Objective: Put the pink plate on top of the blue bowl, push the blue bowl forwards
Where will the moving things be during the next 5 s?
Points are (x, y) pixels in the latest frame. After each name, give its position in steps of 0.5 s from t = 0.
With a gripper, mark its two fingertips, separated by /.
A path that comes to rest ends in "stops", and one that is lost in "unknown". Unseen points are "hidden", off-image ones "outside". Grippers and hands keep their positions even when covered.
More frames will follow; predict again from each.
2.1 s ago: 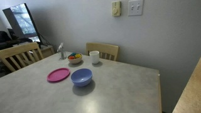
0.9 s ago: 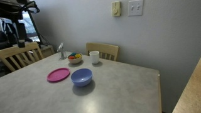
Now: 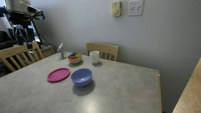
pink plate: (59, 75) (59, 75) (59, 75) (59, 75) (59, 75) (59, 75) (58, 75) (58, 75) (57, 75) (55, 73) (54, 70)
gripper: (31, 48)/(22, 45) (38, 54)/(29, 51) (44, 60)/(35, 57) (46, 60)/(36, 57) (49, 66)/(40, 63) (51, 73)/(44, 69) (53, 73)/(48, 70) (53, 73)/(52, 72) (53, 72)/(52, 71) (47, 68)/(46, 67) (45, 63)/(45, 63)

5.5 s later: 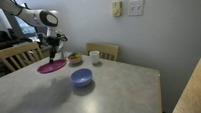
pink plate: (52, 67) (64, 72) (78, 73) (80, 70) (82, 67) (82, 70) (82, 71) (81, 72) stops
gripper: (51, 63)/(51, 63) (61, 67)/(61, 66) (71, 68)/(70, 68) (71, 66)/(70, 66) (73, 64)/(72, 64) (73, 67)/(72, 67) (73, 68)/(71, 68) (72, 70)/(71, 70) (74, 71)/(69, 71) (71, 71)/(62, 70) (62, 73)/(51, 70)

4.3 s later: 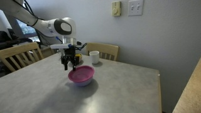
gripper: (74, 71)/(66, 70) (65, 72)/(55, 70) (63, 71)/(52, 68) (81, 63)/(67, 66) (84, 62)/(70, 65) (86, 65)/(75, 67) (97, 67)/(87, 66) (101, 69)/(95, 67) (93, 66)/(93, 66) (99, 68)/(99, 68) (102, 71)/(102, 71)

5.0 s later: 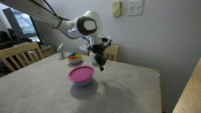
pink plate: (81, 74) (81, 74) (81, 74) (79, 75) (78, 76) (76, 77) (74, 78) (72, 79) stops
blue bowl: (82, 77) (82, 77) (81, 77) (80, 78) (79, 79) (77, 80) (76, 80) (74, 81) stops
gripper: (102, 71)/(102, 71) (103, 71)/(103, 71) (100, 72)/(100, 72) (99, 73)/(99, 73) (92, 74)/(92, 74) (90, 74)/(90, 74) (88, 76)/(88, 76) (84, 78)/(84, 78) (82, 78)/(82, 78) (82, 78)/(82, 78) (84, 78)/(81, 76)

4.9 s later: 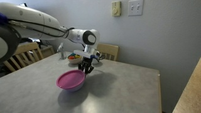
pink plate: (71, 79) (71, 79) (71, 79) (70, 81) (68, 83) (66, 84) (62, 87) stops
blue bowl: (73, 82) (73, 82) (73, 82) (71, 84) (69, 85) (67, 87) (64, 90) stops
gripper: (84, 78)/(81, 77) (88, 75)/(85, 74) (88, 74)/(87, 74) (85, 77)/(85, 77) (80, 78)/(80, 78) (74, 81)/(74, 81) (68, 82)/(68, 82) (68, 82)/(68, 82) (71, 75)/(67, 73) (71, 62)/(63, 59) (67, 56)/(58, 54)

